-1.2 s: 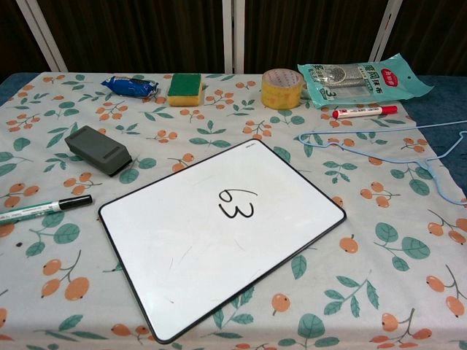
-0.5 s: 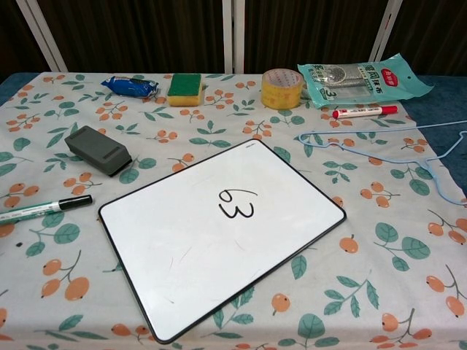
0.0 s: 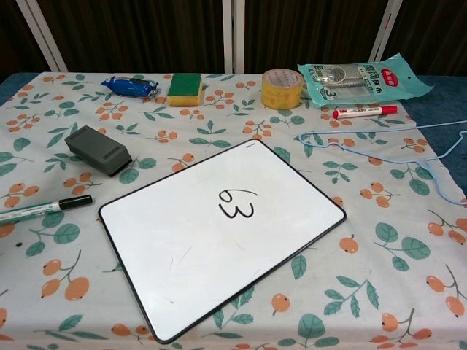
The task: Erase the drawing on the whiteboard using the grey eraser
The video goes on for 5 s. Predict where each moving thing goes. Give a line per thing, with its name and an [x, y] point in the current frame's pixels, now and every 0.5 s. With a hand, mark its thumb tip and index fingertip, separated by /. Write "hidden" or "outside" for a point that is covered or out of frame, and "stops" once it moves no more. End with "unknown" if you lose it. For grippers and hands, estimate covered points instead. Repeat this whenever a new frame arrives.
grey eraser: [98, 150] [98, 150] [98, 150] [98, 150] [98, 150] [99, 150] [102, 147] [118, 151] [146, 197] [171, 226] [191, 220]
five-fingered robot hand: outside [37, 168]/[93, 112] [80, 168]/[125, 129] [87, 167]/[128, 134] [90, 164]/[122, 139] [92, 162]/[113, 140] [97, 157]/[113, 135] [110, 163]/[130, 138] [136, 212]/[162, 183] [163, 244]/[190, 213] [187, 238]/[212, 208]

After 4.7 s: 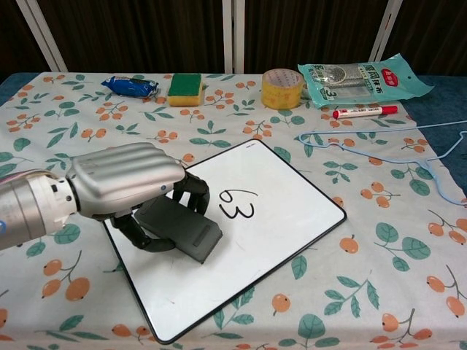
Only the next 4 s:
grey eraser: [178, 227] [200, 216] [221, 204] [231, 189] [223, 169] [178, 139] [119, 138] [108, 147] [108, 148]
five-fingered robot hand: [173, 245]/[198, 214] [196, 234]/[221, 204] [220, 221]/[242, 191] [233, 204]/[250, 176] [227, 183]/[241, 156] [183, 153]/[195, 126] [124, 150]/[135, 125] [105, 151]/[131, 98] outside

